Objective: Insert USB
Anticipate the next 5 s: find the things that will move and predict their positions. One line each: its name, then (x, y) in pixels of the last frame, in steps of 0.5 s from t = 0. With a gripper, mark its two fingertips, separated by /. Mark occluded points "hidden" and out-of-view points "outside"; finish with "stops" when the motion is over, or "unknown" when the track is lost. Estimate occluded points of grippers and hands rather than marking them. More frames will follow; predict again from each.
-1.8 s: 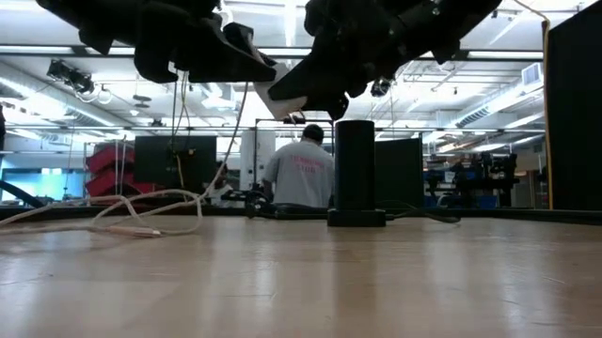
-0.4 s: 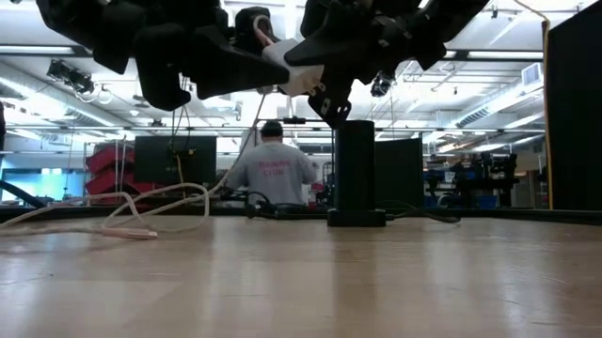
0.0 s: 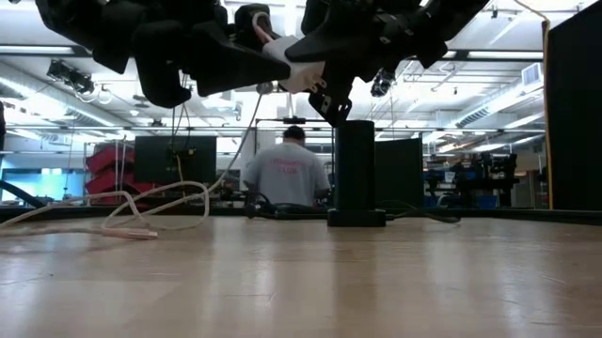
white USB wall charger: (295, 65) (299, 69) (297, 66) (289, 73) (280, 81) (273, 86) (272, 81) stops
black power strip tower: (356, 175) (356, 175) (356, 175) (356, 175) (356, 175) (356, 175) (356, 175) (345, 176) (334, 176) (334, 176) (335, 156)
robot's left gripper: (309, 49)/(292, 62) (308, 55)/(297, 66) (305, 57)/(297, 68) (300, 80)/(293, 94) (299, 103)/(291, 116) (279, 77)/(275, 87) (279, 72)/(276, 81) (279, 69)/(275, 77) (279, 72)/(275, 80) stops
robot's right gripper: (286, 69)/(283, 85) (281, 71)/(278, 94) (293, 48)/(290, 71) (326, 71)/(329, 78) (355, 83)/(356, 87) (377, 111)/(378, 116) (375, 122)/(377, 129) (361, 155)/(364, 162) (334, 165)/(337, 172) (330, 162)/(333, 169) (335, 128)/(329, 147)

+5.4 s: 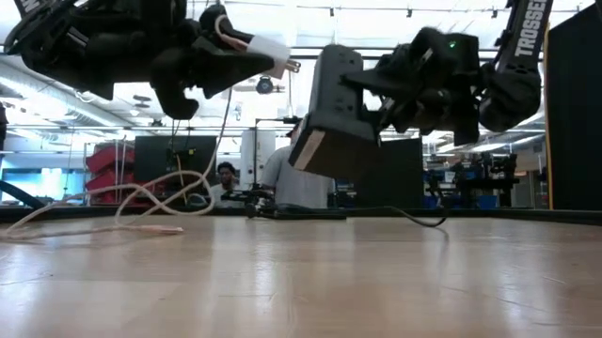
white USB wall charger: (270, 56) (270, 45) (271, 36) (272, 36) (279, 36) (285, 37) (288, 47) (288, 52) (287, 55) stops
black power strip tower: (335, 114) (334, 106) (334, 100) (334, 99) (334, 99) (335, 99) (336, 101) (333, 104) (328, 108) stops
robot's left gripper: (276, 47)/(272, 59) (278, 31)/(275, 42) (278, 24)/(273, 35) (278, 24)/(273, 35) (278, 25)/(274, 36) (292, 28)/(289, 40) (295, 36)/(292, 51) (296, 43)/(293, 59) (298, 52)/(294, 68) (297, 56)/(290, 71) (304, 63)/(297, 78)
robot's right gripper: (341, 85)/(326, 111) (342, 69)/(325, 99) (341, 64)/(324, 95) (341, 64)/(324, 94) (342, 63)/(324, 93) (343, 64)/(324, 94) (348, 61)/(327, 93) (343, 61)/(324, 94) (337, 58)/(320, 92) (338, 66)/(321, 101) (332, 66)/(317, 100)

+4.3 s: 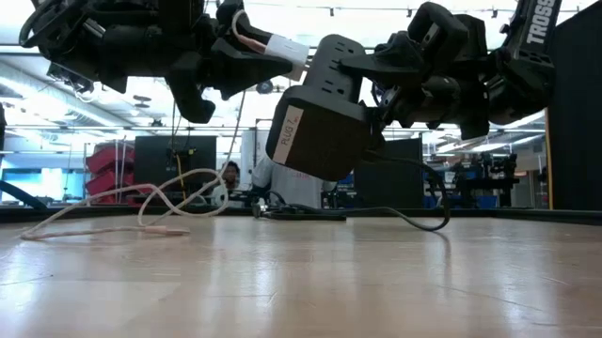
white USB wall charger: (287, 57) (286, 58) (285, 58) (284, 58) (283, 64) (298, 56) (310, 106) (315, 138) (315, 140) stops
black power strip tower: (325, 110) (326, 110) (327, 109) (327, 109) (328, 111) (336, 100) (347, 139) (357, 170) stops
pink USB cable: (165, 174) (166, 175) (166, 176) (167, 177) (166, 182) (165, 189) (154, 202) stops
robot's left gripper: (298, 61)/(292, 78) (303, 61)/(296, 76) (304, 62)/(297, 77) (305, 63)/(298, 79) (303, 75)/(299, 89) (296, 94)/(294, 108) (284, 118)/(277, 129) (266, 71)/(262, 71) (257, 74)/(257, 74) (254, 83)/(254, 83) (248, 93)/(248, 93)
robot's right gripper: (334, 67)/(319, 101) (335, 66)/(319, 100) (331, 68)/(317, 101) (330, 69)/(315, 101) (330, 72)/(316, 103) (340, 66)/(326, 94) (344, 119)/(342, 131) (352, 154)/(352, 155) (351, 163)/(352, 166) (349, 162)/(354, 168) (389, 124)/(387, 135)

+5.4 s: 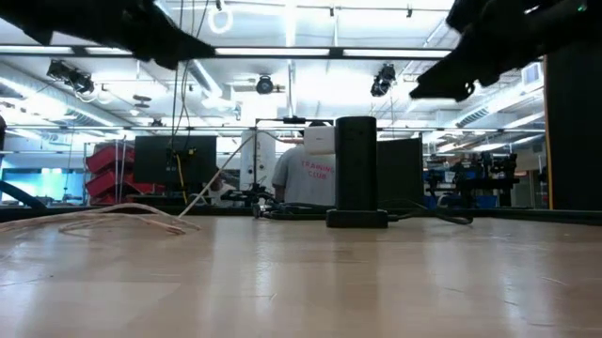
robot's left gripper: (215, 52)/(215, 52) (178, 59)/(178, 59) (164, 66)/(164, 66) (162, 78)/(162, 78) (160, 77)/(160, 77) (160, 81)/(160, 81) (158, 77)/(158, 77) (158, 83)/(158, 83) (158, 85)/(158, 85) (159, 107)/(159, 107) (166, 121)/(166, 121)
robot's right gripper: (416, 83)/(410, 95) (447, 53)/(445, 55) (469, 56)/(469, 56) (471, 60)/(471, 60) (471, 70)/(471, 70) (462, 98)/(462, 98) (462, 100)/(462, 100) (462, 105)/(462, 105) (462, 107)/(462, 107) (461, 121)/(461, 121) (459, 130)/(459, 130)

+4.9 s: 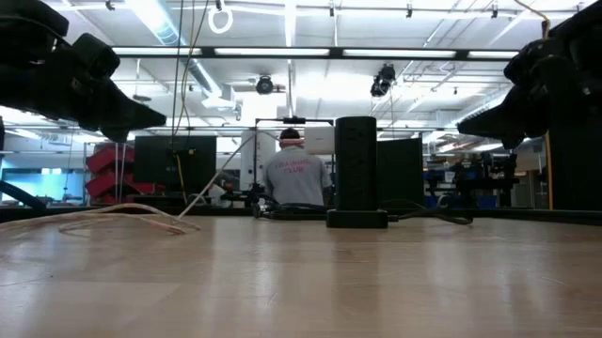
white USB wall charger: (320, 140) (320, 140) (320, 140) (320, 140) (320, 140) (318, 138) (317, 130) (311, 121) (303, 119) (303, 124) (282, 123)
black power strip tower: (357, 174) (357, 174) (357, 174) (357, 174) (357, 174) (357, 173) (353, 166) (345, 158) (341, 156) (344, 159) (353, 164)
pink USB cable: (156, 202) (156, 202) (156, 202) (156, 202) (156, 202) (155, 202) (154, 200) (151, 198) (144, 196) (140, 195) (130, 195)
robot's left gripper: (162, 122)/(162, 122) (186, 72)/(186, 71) (229, 83)/(231, 79) (266, 98)/(271, 98) (283, 103)/(292, 107) (287, 120)/(293, 133) (289, 115)/(292, 132) (294, 105)/(297, 126) (309, 106)/(313, 135) (316, 118)/(317, 137) (298, 123)/(297, 143)
robot's right gripper: (461, 128)/(461, 129) (442, 93)/(442, 93) (405, 96)/(405, 98) (386, 114)/(386, 121) (347, 142)/(352, 146) (329, 162)/(332, 164) (329, 159)/(332, 162) (319, 128)/(321, 141) (312, 129)/(313, 143) (314, 139)/(316, 152) (318, 149)/(320, 160)

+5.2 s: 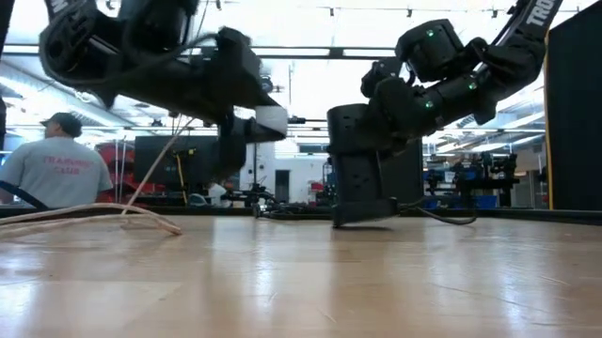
white USB wall charger: (271, 122) (266, 106) (265, 102) (269, 101) (277, 96) (285, 92) (285, 81) (287, 75) stops
robot's left gripper: (283, 115)/(284, 134) (278, 97)/(280, 113) (279, 96)/(281, 112) (283, 94)/(285, 110) (303, 87)/(304, 104) (304, 88)/(305, 105) (301, 68)/(303, 86) (301, 64)/(304, 82) (283, 53)/(286, 85) (277, 68)/(278, 87) (259, 76)/(259, 93)
robot's right gripper: (326, 150)/(327, 159) (330, 146)/(333, 147) (335, 157)/(341, 161) (345, 93)/(350, 110) (300, 62)/(304, 94) (277, 72)/(284, 102) (278, 77)/(284, 103) (280, 80)/(281, 89) stops

